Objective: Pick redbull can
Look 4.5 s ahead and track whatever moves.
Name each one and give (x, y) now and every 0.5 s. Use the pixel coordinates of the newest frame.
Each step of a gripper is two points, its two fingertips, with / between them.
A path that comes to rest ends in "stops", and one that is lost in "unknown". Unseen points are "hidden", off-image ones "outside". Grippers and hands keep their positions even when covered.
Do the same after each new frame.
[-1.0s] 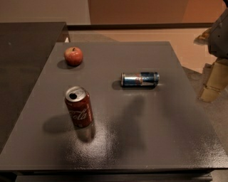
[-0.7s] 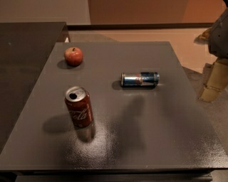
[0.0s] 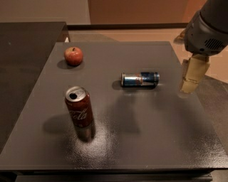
blue and silver Red Bull can: (140, 79) (140, 79) (140, 79) (140, 79) (140, 79) (140, 79) (141, 80) (142, 78) (143, 70) (143, 55)
robot gripper: (183, 96)/(175, 42) (165, 93)/(157, 44) (152, 93)/(143, 49) (145, 95)/(135, 54) (143, 97)/(132, 59) (142, 98)/(131, 62) (139, 93)/(133, 69) (138, 86)/(135, 71) (140, 78)/(136, 64) (140, 63)/(136, 50)

